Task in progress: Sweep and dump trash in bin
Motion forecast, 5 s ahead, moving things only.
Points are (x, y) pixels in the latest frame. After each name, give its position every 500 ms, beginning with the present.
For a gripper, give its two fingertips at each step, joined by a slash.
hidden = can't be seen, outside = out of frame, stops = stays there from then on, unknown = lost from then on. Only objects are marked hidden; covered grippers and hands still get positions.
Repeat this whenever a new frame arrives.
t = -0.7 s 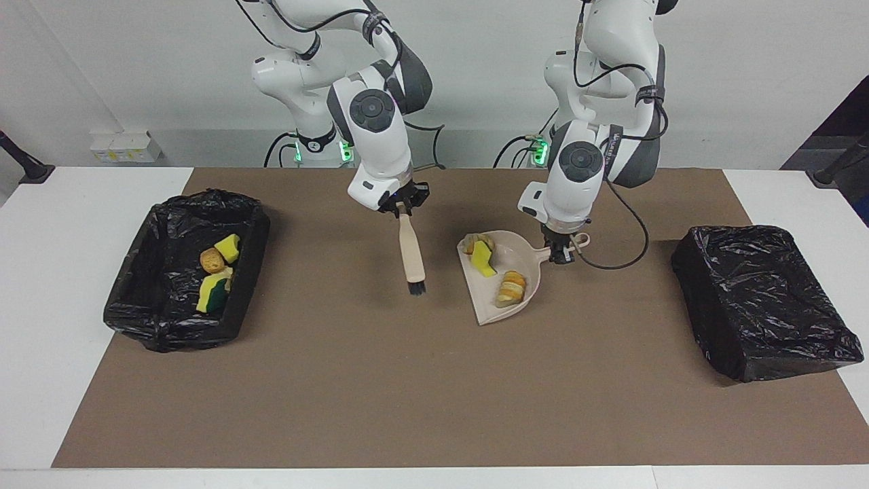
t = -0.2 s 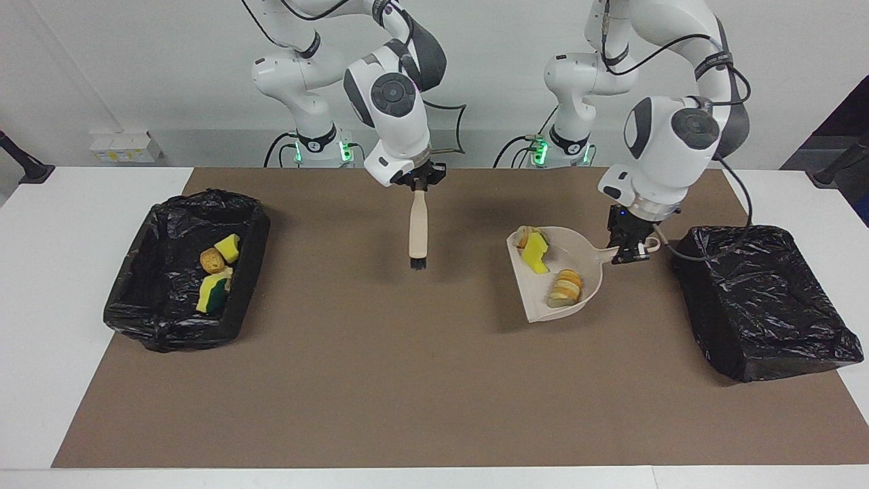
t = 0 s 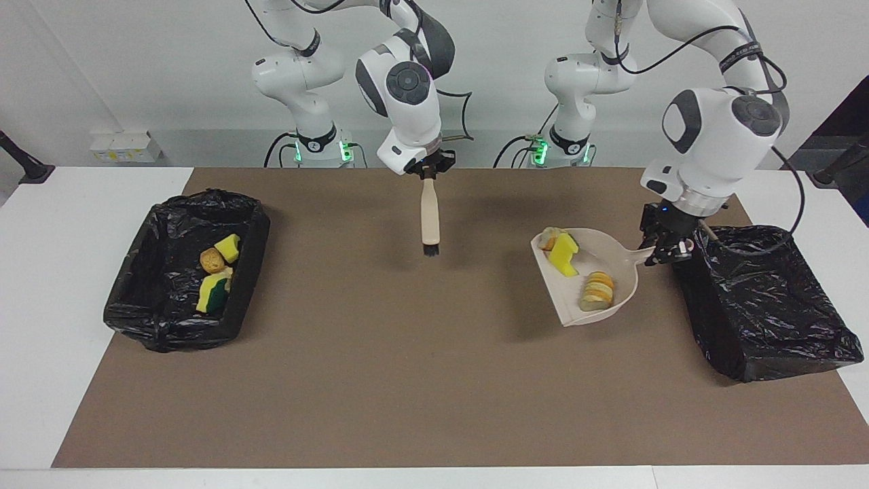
beige dustpan: (591, 272) (688, 262) (771, 259) (811, 265) (814, 269) (829, 261) (841, 252) (848, 244) (845, 238) (821, 235) (714, 264)
yellow and green sponge: (562, 253) (657, 243) (738, 240) (777, 245) (777, 248) (794, 242) (808, 235) (805, 234) (757, 253) (724, 265) hidden
striped bread piece: (596, 291) (696, 280) (780, 275) (817, 281) (806, 285) (762, 293) (747, 298) stops
small tan food scrap: (551, 240) (642, 231) (720, 228) (759, 235) (762, 238) (779, 230) (792, 223) (794, 219) (759, 230) (721, 247) hidden
robot's left gripper: (648, 253)/(654, 264) (753, 240)/(762, 251) (844, 234)/(854, 245) outside outside outside outside outside outside outside (779, 228)/(788, 240)
robot's right gripper: (423, 177)/(433, 177) (432, 179)/(441, 179) (437, 183)/(446, 183) (437, 186)/(445, 186) (436, 187)/(445, 187) (427, 190)/(457, 188) (397, 212)/(433, 211) (347, 208)/(387, 211) (252, 204)/(296, 210) (197, 173)/(245, 179) (191, 166)/(239, 172)

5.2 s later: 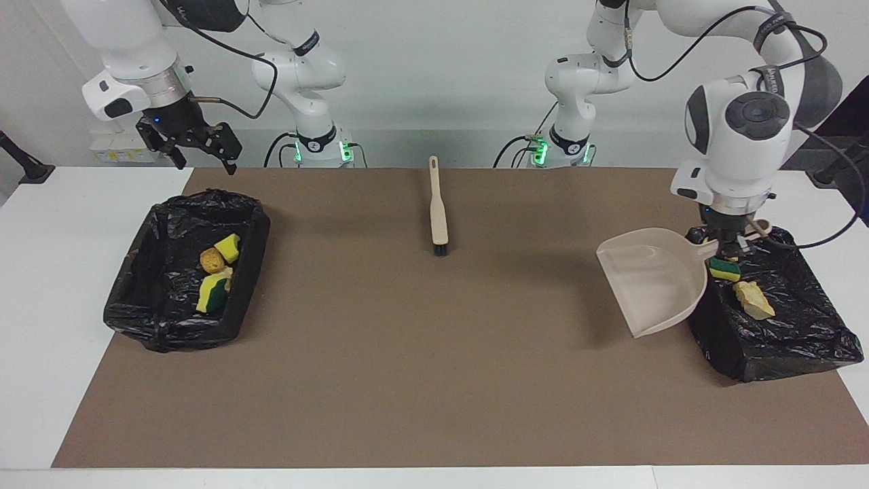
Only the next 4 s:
beige dustpan: (659, 276) (543, 309) (492, 333) (475, 342) (460, 339) stops
robot's left gripper: (715, 242)/(724, 254) (579, 260)/(590, 269) (501, 278)/(514, 282) (475, 285)/(488, 287) (458, 287)/(472, 289) (512, 275)/(553, 275) (595, 222)/(637, 222) (645, 181)/(690, 184) (666, 173)/(714, 175)

